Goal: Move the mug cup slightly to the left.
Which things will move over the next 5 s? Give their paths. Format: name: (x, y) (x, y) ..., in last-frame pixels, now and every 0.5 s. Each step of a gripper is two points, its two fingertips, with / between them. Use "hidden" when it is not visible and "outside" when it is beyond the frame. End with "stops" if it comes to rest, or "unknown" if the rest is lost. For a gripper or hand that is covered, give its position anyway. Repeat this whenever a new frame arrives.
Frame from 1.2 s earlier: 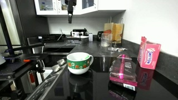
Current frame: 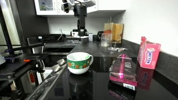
green and white floral mug: (79, 63) (79, 63) (79, 63) (80, 63) (81, 63) (82, 60) (83, 54) (83, 53) (82, 54) stops
gripper: (82, 37)/(80, 36) (81, 52)/(80, 49) (81, 56)/(79, 53) (80, 60)/(79, 57) (81, 60)/(80, 59) (81, 58)/(81, 58) (82, 51)/(82, 51) (80, 51)/(80, 51) (80, 52)/(79, 52) (83, 51)/(80, 49) (83, 38)/(79, 38)

